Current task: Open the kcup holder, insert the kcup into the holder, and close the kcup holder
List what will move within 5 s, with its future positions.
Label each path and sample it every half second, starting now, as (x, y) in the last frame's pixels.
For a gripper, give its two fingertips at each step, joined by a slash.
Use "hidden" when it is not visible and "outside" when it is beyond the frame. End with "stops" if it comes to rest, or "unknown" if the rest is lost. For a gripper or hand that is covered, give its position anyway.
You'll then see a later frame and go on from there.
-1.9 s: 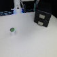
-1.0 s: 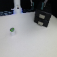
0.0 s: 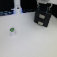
black k-cup holder drawer with beige handle: (43, 13) (43, 13) (43, 13) (43, 13) (43, 13) (43, 14) (43, 15) (43, 16) (42, 18) (42, 19) (41, 21)
robot gripper with teal finger pads: (39, 10)/(47, 13) (40, 12)/(47, 15) (40, 15)/(46, 18) (39, 16)/(46, 18) (40, 16)/(45, 18) (40, 17)/(45, 19) (39, 18)/(45, 20) (38, 20)/(44, 21) (38, 22)/(44, 24) (37, 24)/(43, 26) (36, 26)/(43, 29)

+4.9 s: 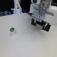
robot gripper with teal finger pads: (36, 26)/(43, 29) (35, 26)/(43, 30) (32, 25)/(40, 31) (29, 23)/(37, 30) (27, 21)/(31, 30) (23, 21)/(25, 30) (19, 22)/(20, 31) (15, 23)/(14, 32) (13, 25)/(11, 34) (13, 27)/(11, 36) (13, 29)/(11, 35)

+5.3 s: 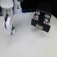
white k-cup with green lid: (13, 31) (15, 23) (20, 14) (26, 11) (31, 7) (35, 8) (38, 8) (41, 9) (42, 12) (42, 14) (42, 15)
robot gripper with teal finger pads: (13, 29)/(12, 34) (15, 22)/(13, 27) (20, 13)/(20, 17) (24, 10)/(26, 13) (29, 7)/(32, 9) (33, 7)/(36, 9) (36, 8)/(40, 10) (39, 9)/(44, 11) (40, 11)/(44, 13) (39, 13)/(44, 15) (40, 15)/(44, 16)

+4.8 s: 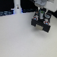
white k-cup with green lid: (42, 15) (42, 16) (42, 17) (42, 18) (42, 19) (41, 19) (41, 19) (41, 19) hidden hidden hidden
robot gripper with teal finger pads: (39, 14)/(44, 16) (40, 15)/(44, 17) (39, 18)/(44, 20) (38, 16)/(45, 18) (38, 15)/(46, 17) (38, 13)/(48, 16) (38, 16)/(49, 19) (39, 22)/(50, 27) (39, 25)/(49, 29) (39, 27)/(48, 29) (38, 29)/(47, 29)

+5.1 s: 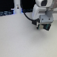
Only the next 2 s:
black k-cup holder drawer with beige handle: (42, 20) (42, 18) (43, 15) (43, 14) (43, 13)
robot gripper with teal finger pads: (38, 29)/(47, 29) (39, 26)/(47, 25) (39, 20)/(45, 20) (41, 18)/(46, 17) (42, 17)/(47, 15)

